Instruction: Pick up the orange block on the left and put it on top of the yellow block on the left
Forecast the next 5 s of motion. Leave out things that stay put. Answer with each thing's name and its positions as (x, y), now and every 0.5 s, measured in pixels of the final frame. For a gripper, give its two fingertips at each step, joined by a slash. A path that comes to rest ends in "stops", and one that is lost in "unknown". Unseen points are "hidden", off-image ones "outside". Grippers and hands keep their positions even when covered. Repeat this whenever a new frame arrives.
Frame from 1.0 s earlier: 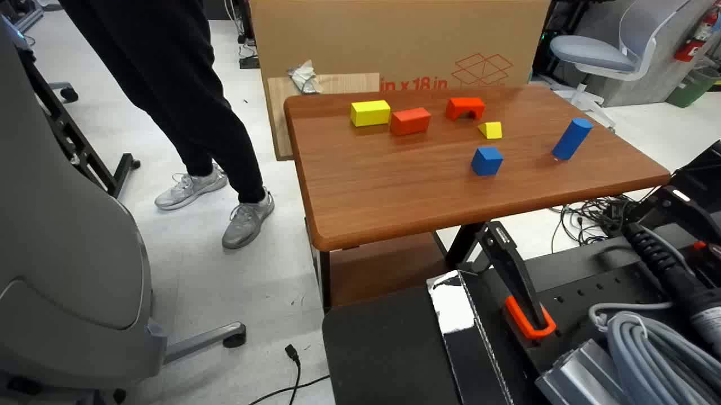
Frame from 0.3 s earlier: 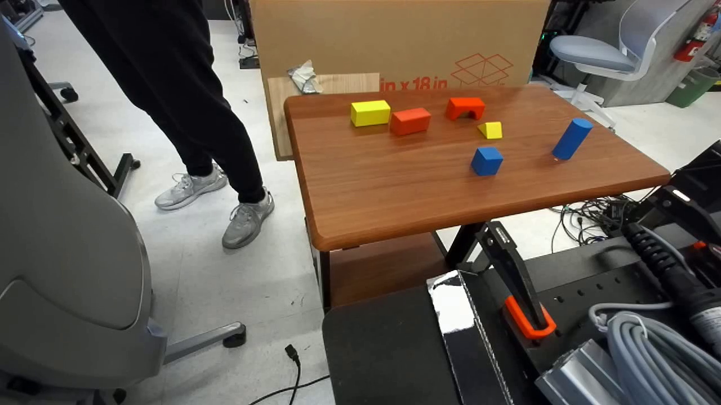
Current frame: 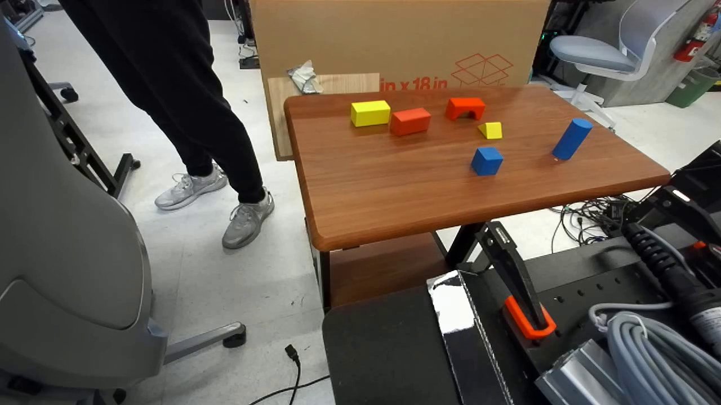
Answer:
orange rectangular block: (410, 121) (410, 121) (410, 121) (410, 121) (410, 121) (410, 121) (410, 121) (410, 121) (410, 121) (408, 114) (395, 84)
gripper: outside outside outside/(450, 3) (459, 52)/(418, 64) (454, 79)/(415, 91) (443, 91)/(401, 98) (436, 102)/(393, 109) (435, 106)/(392, 115) (427, 114)/(394, 123) (424, 111)/(395, 119) (409, 76)/(376, 80)

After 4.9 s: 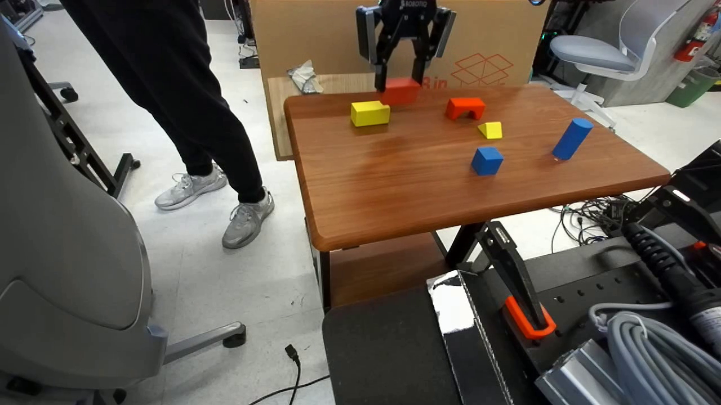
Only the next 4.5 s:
orange rectangular block: (399, 91) (385, 66) (381, 68) (377, 72) (374, 76) (374, 82) (374, 87) (373, 91) (372, 94) (371, 97)
gripper: (414, 87)/(382, 92) (402, 61)/(366, 63) (398, 58)/(360, 59) (390, 60)/(353, 60) (393, 72)/(357, 74) (396, 79)/(362, 84) (391, 81)/(357, 86) (390, 87)/(357, 92) (388, 90)/(355, 96) (389, 91)/(352, 97)

